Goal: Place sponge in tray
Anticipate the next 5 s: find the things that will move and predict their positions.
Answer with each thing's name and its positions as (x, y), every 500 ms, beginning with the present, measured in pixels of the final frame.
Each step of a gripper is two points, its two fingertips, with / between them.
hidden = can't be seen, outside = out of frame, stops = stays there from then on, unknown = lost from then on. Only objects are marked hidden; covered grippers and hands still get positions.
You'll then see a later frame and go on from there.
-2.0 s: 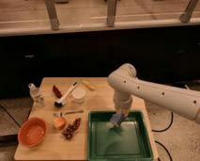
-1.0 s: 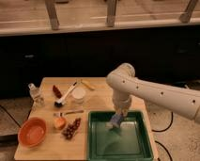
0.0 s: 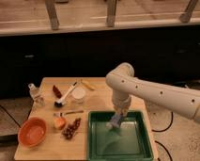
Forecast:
robot's right gripper: (125, 118)/(119, 116) (125, 118)/(118, 116) (125, 118)/(118, 116) (124, 118)/(117, 117) (124, 118)/(117, 117) (125, 118)/(116, 117) (124, 118)/(115, 117) (124, 118)/(115, 117) (124, 119)/(114, 117) stops

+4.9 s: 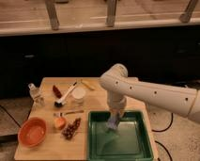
blue sponge: (113, 122) (115, 124) (121, 128) stops

